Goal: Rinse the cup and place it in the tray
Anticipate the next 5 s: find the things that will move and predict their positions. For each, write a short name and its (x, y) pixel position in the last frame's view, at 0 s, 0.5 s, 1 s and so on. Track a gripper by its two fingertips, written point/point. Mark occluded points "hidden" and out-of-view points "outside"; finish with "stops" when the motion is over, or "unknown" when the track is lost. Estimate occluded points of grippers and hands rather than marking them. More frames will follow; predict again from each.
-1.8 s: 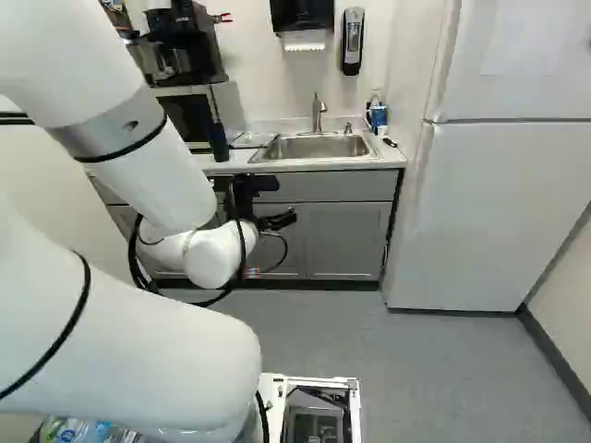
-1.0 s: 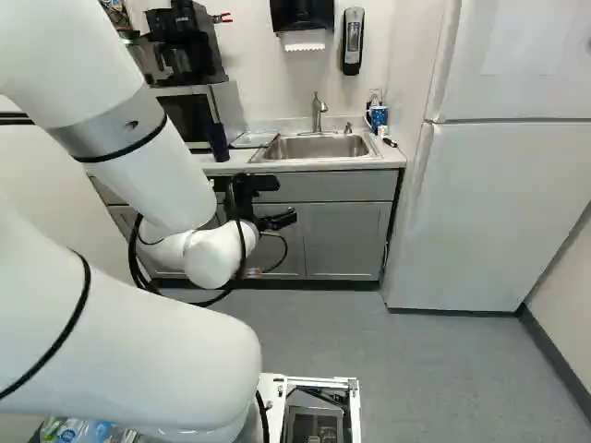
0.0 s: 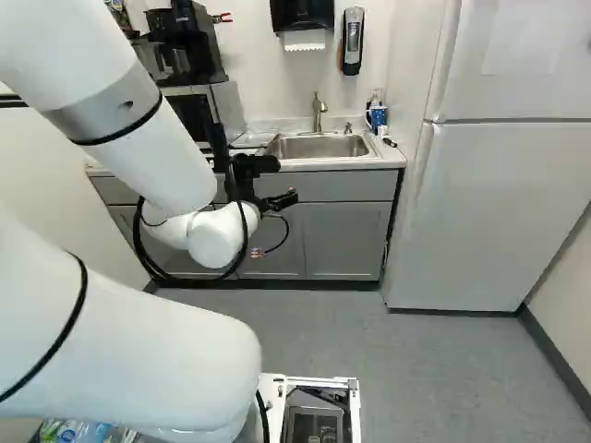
black robot gripper: (239, 190)/(293, 190) (239, 177)/(292, 177) (238, 165)/(292, 165) (237, 153)/(291, 153) (236, 143)/(291, 143) (236, 134)/(291, 134) (236, 126)/(292, 126) (235, 117)/(292, 117) (235, 110)/(292, 110) (235, 103)/(292, 103) (234, 90)/(291, 90)

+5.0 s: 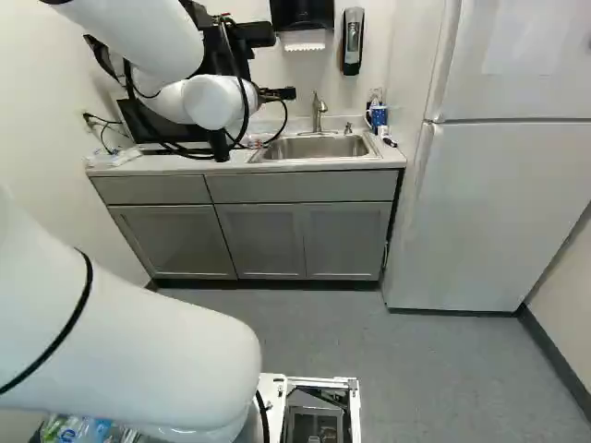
dark blue cup: (218, 142) (218, 142) (217, 142) (212, 144) (196, 148) (175, 153) (156, 159) (149, 162) (143, 164) (134, 168) (128, 170)
metal faucet handle: (316, 97) (316, 97) (315, 97) (313, 97) (306, 98) (295, 100) (287, 102) (289, 103) (290, 104) (287, 105) (284, 105)

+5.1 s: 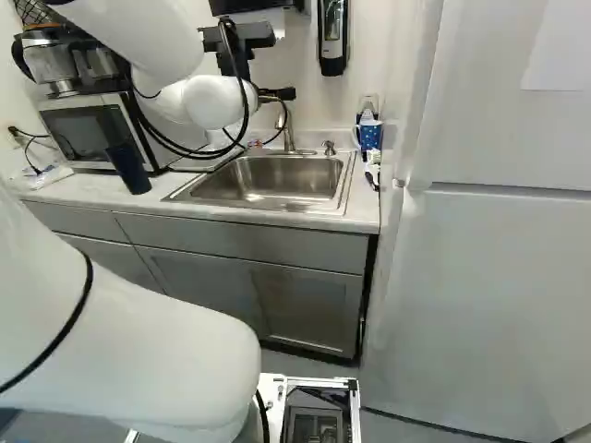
black robot gripper: (234, 90)/(291, 90) (234, 90)/(291, 90) (236, 90)/(290, 90) (238, 94)/(287, 94) (240, 98)/(285, 98) (242, 100)/(284, 100) (244, 102)/(283, 102) (244, 102)/(283, 102) (245, 101)/(283, 101) (245, 98)/(283, 98) (245, 96)/(283, 96)

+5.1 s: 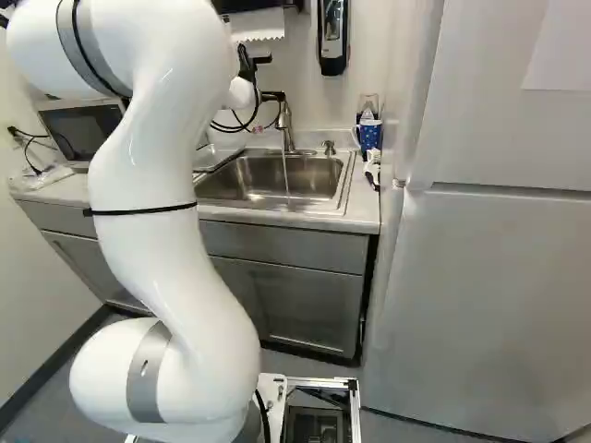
black robot gripper: (245, 95)/(283, 95) (245, 95)/(283, 95) (243, 95)/(283, 95) (243, 95)/(285, 95) (245, 99)/(290, 99) (247, 115)/(294, 115) (247, 144)/(295, 145) (246, 158)/(295, 157) (243, 160)/(292, 159) (230, 162)/(279, 158) (215, 164)/(264, 158)

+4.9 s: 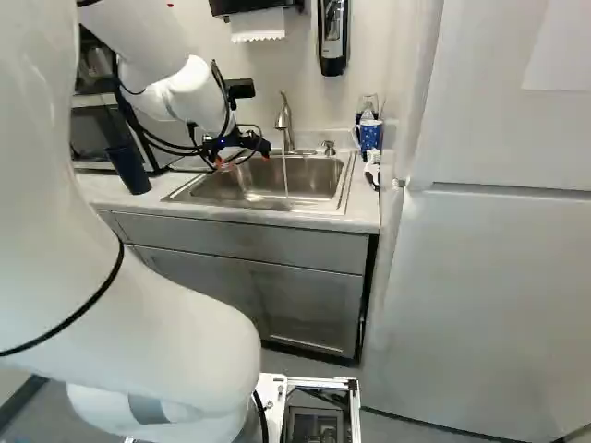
black robot gripper: (218, 163)/(267, 158) (204, 165)/(252, 157) (189, 165)/(237, 157) (174, 166)/(223, 158) (158, 168)/(209, 159) (145, 171)/(196, 162) (133, 174)/(183, 166) (122, 177)/(171, 170) (118, 176)/(167, 169) (113, 176)/(162, 168) (111, 171)/(160, 164)

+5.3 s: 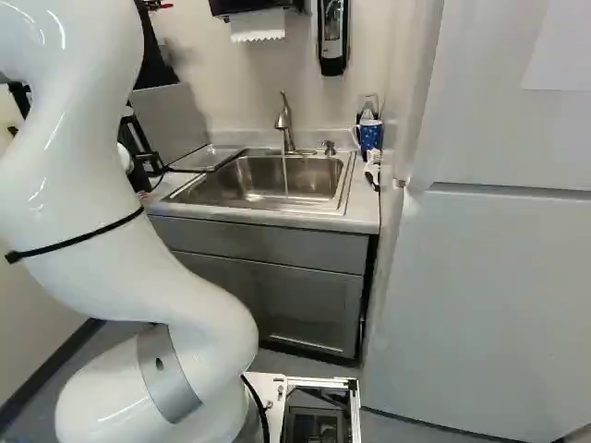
dark blue cup: (128, 170) (128, 170) (128, 170) (128, 170) (130, 168) (134, 163) (146, 159) (162, 157) (177, 156) (192, 155) (208, 153)
black robot gripper: (110, 168)/(159, 162) (110, 169)/(158, 163) (110, 173)/(159, 168) (114, 174)/(151, 170) (117, 171)/(147, 167) (121, 166)/(150, 162) (132, 161)/(162, 157) (147, 158)/(177, 155) (163, 157)/(192, 154) (178, 155)/(207, 153) (193, 153)/(222, 152)

